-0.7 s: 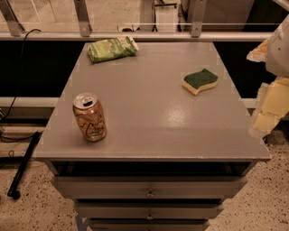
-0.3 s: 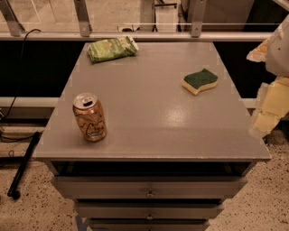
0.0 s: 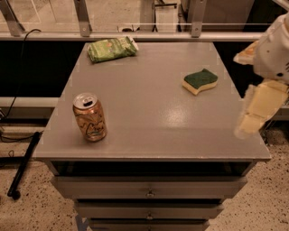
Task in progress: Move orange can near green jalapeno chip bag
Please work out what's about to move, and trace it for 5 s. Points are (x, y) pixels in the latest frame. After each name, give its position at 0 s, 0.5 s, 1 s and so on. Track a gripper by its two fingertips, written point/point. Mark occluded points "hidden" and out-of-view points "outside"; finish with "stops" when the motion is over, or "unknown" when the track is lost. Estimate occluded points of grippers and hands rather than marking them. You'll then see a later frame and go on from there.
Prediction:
orange soda can: (90, 117) (90, 117) (90, 117) (90, 117) (90, 117) (89, 118) (88, 119) (99, 101) (103, 90) (105, 77) (110, 53)
robot gripper: (239, 136)/(234, 60) (185, 144)/(180, 68) (145, 147)/(143, 75) (112, 148)/(114, 81) (90, 145)/(97, 87) (78, 138)/(88, 93) (75, 124)/(87, 97) (85, 104)/(98, 79) (90, 93)/(103, 69) (93, 80)/(106, 57) (99, 55)/(112, 34)

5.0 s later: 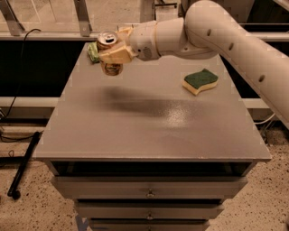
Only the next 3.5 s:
orange soda can: (110, 53) (118, 43) (122, 42) (124, 44) (126, 47) stops
robot gripper: (99, 55)/(112, 34) (107, 44)/(119, 26) (111, 42)/(122, 25) (114, 44)/(124, 29) (116, 46)/(126, 32) (116, 46)/(127, 34) (121, 51)/(130, 34) (126, 56)/(133, 35)

